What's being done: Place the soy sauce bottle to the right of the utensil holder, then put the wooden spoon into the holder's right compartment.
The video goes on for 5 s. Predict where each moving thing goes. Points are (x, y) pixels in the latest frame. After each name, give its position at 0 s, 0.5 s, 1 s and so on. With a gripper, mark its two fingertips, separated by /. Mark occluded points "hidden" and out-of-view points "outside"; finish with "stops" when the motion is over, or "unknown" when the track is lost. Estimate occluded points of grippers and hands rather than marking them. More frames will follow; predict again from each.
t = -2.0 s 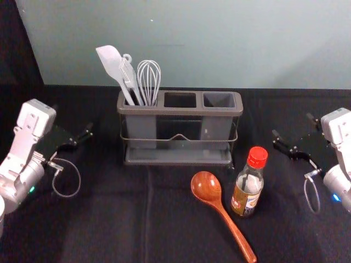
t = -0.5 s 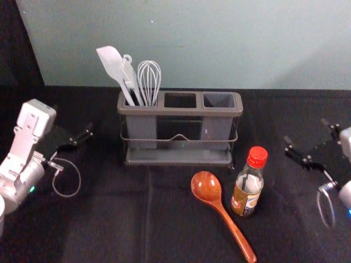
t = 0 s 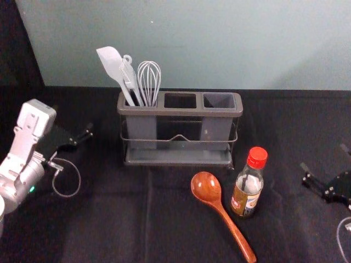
soy sauce bottle with red cap: (249, 184) (249, 184) (249, 184) (249, 184) (249, 184) (252, 180) (264, 172) (277, 160) (268, 148) (259, 130) (255, 128)
robot's right gripper: (302, 166)/(339, 148) (289, 181)/(323, 158) (264, 183)/(293, 158) (236, 167)/(264, 143) (238, 163)/(261, 145) (245, 158)/(257, 149) (260, 149)/(272, 140) (274, 137)/(285, 129) (264, 125)/(275, 117) (255, 108)/(266, 101) (252, 105)/(262, 98)

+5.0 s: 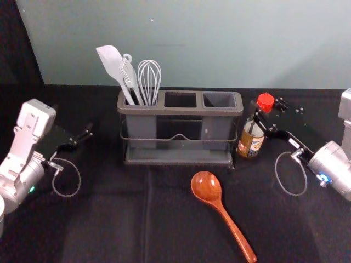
robot's right gripper: (252, 105)/(262, 98) (251, 106)/(262, 99) (248, 104)/(272, 91) (249, 101)/(279, 82) (220, 145)/(248, 118) (199, 190)/(226, 163) (200, 192)/(226, 165) (199, 191)/(226, 165) (201, 204)/(229, 177) (213, 210)/(242, 188) (201, 206)/(230, 186)

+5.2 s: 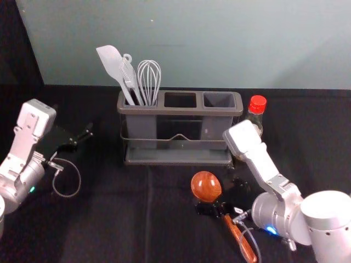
wooden spoon: (222, 212) (222, 212) (222, 212) (222, 212) (222, 212) (222, 212) (225, 208) (238, 193) (260, 171) (279, 152) (281, 150)
robot's right gripper: (196, 204)/(224, 184) (191, 197)/(219, 178) (189, 195)/(217, 177) (189, 196)/(217, 178) (190, 196)/(217, 178) (189, 196)/(217, 178) (192, 193)/(216, 178) (203, 183)/(227, 165) (224, 165)/(249, 140) (253, 129)/(288, 106) (254, 128)/(290, 106)

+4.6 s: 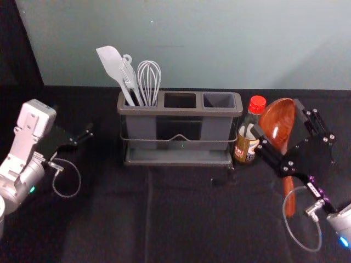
wooden spoon: (281, 150) (281, 150) (281, 150) (269, 138) (247, 100) (232, 63) (223, 45) (217, 54) (215, 69) (215, 80) (216, 91)
robot's right gripper: (254, 128)/(289, 106) (254, 128)/(290, 106) (254, 128)/(289, 105) (245, 123)/(279, 99) (221, 80)/(250, 58) (204, 38)/(233, 16) (197, 19)/outside (192, 35)/(221, 12) (189, 56)/(216, 33) (191, 68)/(217, 46) (193, 73)/(219, 52)

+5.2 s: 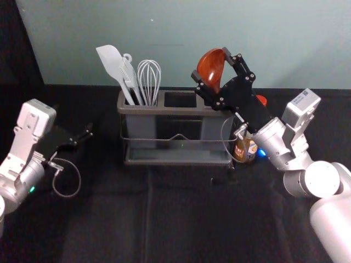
wooden spoon: (216, 94) (216, 95) (215, 97) (212, 102) stops
robot's right gripper: (193, 74)/(220, 53) (194, 75)/(220, 54) (193, 76)/(220, 55) (196, 72)/(229, 48) (230, 48)/(269, 25) (301, 30)/(350, 14) (309, 52)/outside (279, 97)/(314, 85) (274, 105)/(307, 90) (276, 103)/(310, 89) (282, 112)/(317, 100)

